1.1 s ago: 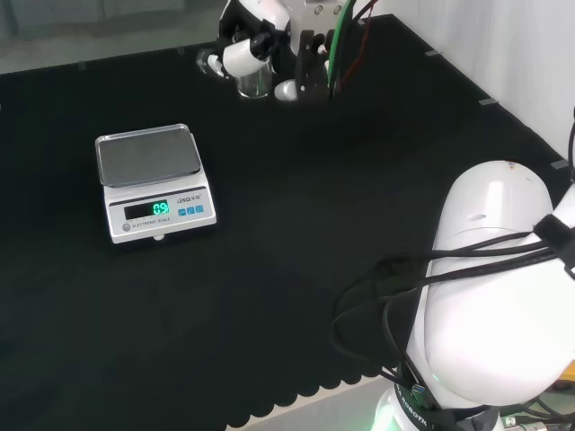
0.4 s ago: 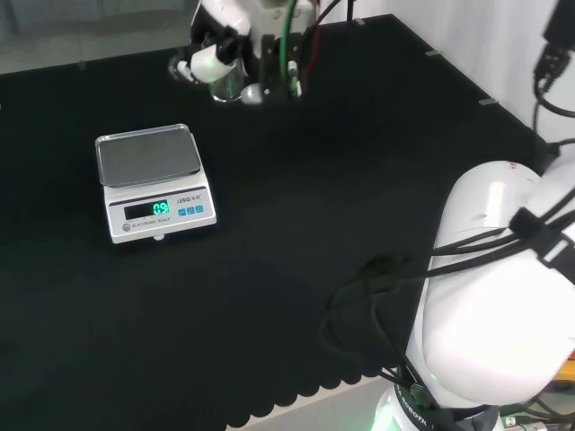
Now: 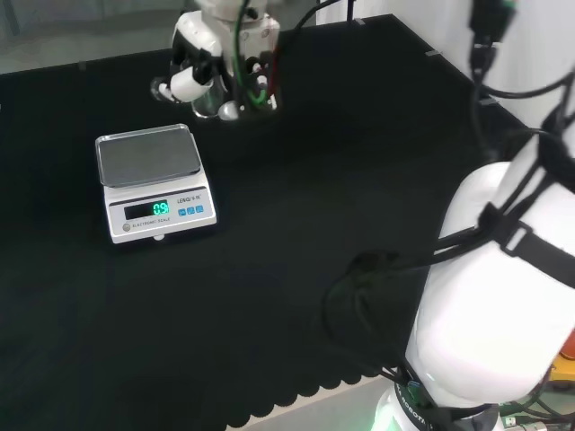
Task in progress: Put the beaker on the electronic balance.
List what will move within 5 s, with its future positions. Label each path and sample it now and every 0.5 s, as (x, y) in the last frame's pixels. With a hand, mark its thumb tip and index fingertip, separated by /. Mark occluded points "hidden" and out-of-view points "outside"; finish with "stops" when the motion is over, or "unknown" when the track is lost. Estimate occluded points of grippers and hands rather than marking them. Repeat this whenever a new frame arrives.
clear glass beaker: (206, 92) (177, 89) (145, 81) (137, 80) (134, 83) (154, 109) (144, 113) (146, 128) (152, 132) (157, 132) (158, 132)
white and black robot hand: (222, 111)/(158, 88) (189, 109)/(131, 88) (154, 101)/(101, 81) (141, 101)/(95, 76) (134, 105)/(94, 74) (154, 131)/(117, 100) (144, 131)/(108, 109) (146, 143)/(109, 129) (151, 149)/(114, 135) (158, 146)/(112, 127) (162, 136)/(98, 113)

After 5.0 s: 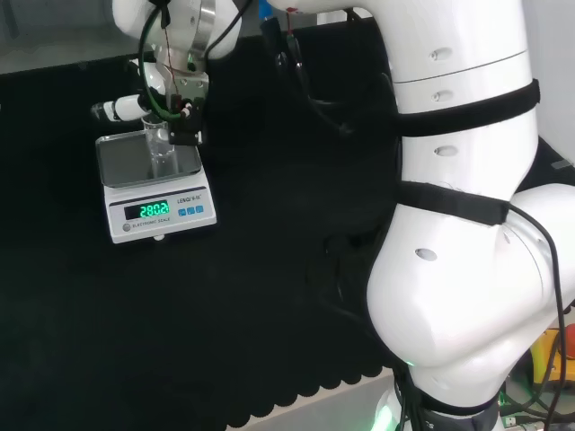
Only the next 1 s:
white and black robot hand: (163, 135)/(96, 111) (171, 127)/(101, 103) (225, 87)/(152, 58)

